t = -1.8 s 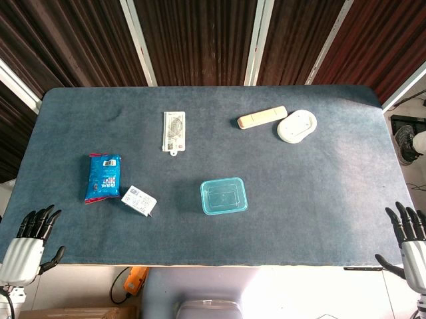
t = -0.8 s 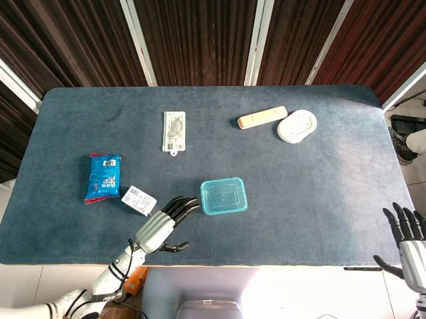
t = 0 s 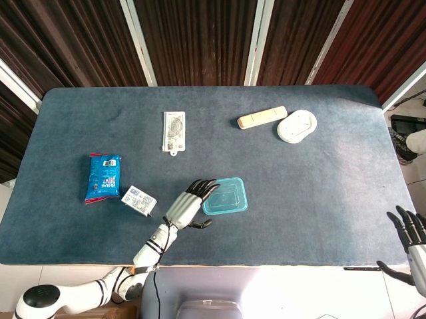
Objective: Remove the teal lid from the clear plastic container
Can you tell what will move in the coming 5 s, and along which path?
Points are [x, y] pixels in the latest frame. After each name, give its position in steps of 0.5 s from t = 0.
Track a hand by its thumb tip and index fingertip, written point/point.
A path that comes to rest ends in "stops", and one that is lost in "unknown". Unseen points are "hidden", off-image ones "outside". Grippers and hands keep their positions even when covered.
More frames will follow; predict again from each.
teal plastic lid: [224, 196] [224, 196] [226, 198] [226, 204] [220, 215] [215, 220] [217, 224] [219, 222] stops
clear plastic container: [224, 196] [224, 196] [226, 198] [226, 204] [220, 215] [215, 220] [217, 224] stops
left robot hand: [211, 221]/[220, 185] [216, 217]/[224, 181] [218, 218]/[226, 181] [216, 225]/[226, 189] [207, 236]/[221, 203] [203, 241]/[217, 209] [205, 244]/[219, 213] [209, 242]/[221, 211] stops
right robot hand: [378, 262]/[388, 213] [382, 268]/[391, 217] [381, 268]/[389, 218] [370, 267]/[374, 217] [326, 257]/[317, 212] [274, 244]/[253, 206] [255, 242]/[231, 207] [243, 241]/[228, 222] [242, 242]/[227, 225] stops

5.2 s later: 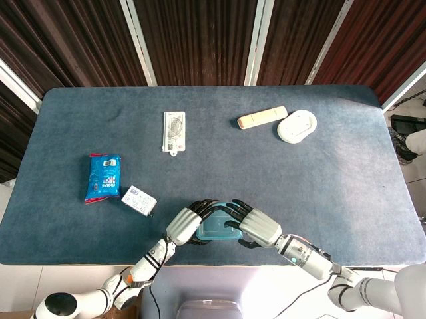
teal plastic lid: [219, 221] [219, 221] [219, 221] [220, 221] [220, 221] [220, 221] [220, 221] [221, 219] [220, 219] [219, 221] [224, 209]
clear plastic container: [219, 222] [219, 222] [219, 222] [219, 222] [219, 223] [219, 224] [220, 224] [220, 222] [222, 223] [227, 231] [231, 242]
left robot hand: [210, 241]/[218, 209] [210, 241]/[219, 209] [210, 241]/[220, 209] [210, 241]/[221, 208] [209, 243]/[222, 209] [209, 244]/[223, 210] [209, 244]/[223, 209] [210, 241]/[224, 210] [212, 241]/[224, 213] [211, 243]/[226, 215] [193, 238]/[208, 209]
right robot hand: [239, 240]/[224, 224] [238, 240]/[224, 223] [237, 239]/[223, 222] [236, 237]/[222, 220] [236, 232]/[224, 217] [234, 228]/[226, 215] [233, 226]/[227, 214] [232, 224]/[226, 213] [230, 223]/[224, 211] [230, 222]/[220, 208] [236, 207]/[232, 197]

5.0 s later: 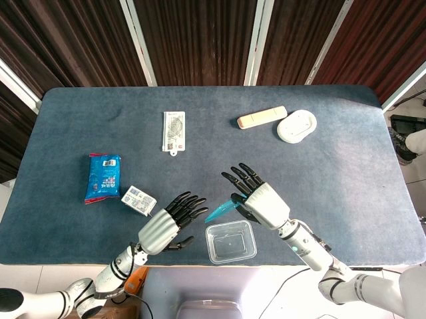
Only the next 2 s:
teal plastic lid: [224, 209] [260, 190] [261, 191] [274, 213] [276, 219]
left robot hand: [193, 238]/[208, 209] [161, 233]/[173, 202] [138, 227]/[143, 194] [132, 231]/[136, 197] [118, 236]/[121, 201]
right robot hand: [236, 207]/[232, 197] [273, 189]/[270, 179] [272, 190]/[268, 180] [290, 218]/[267, 193] [313, 237]/[290, 202]

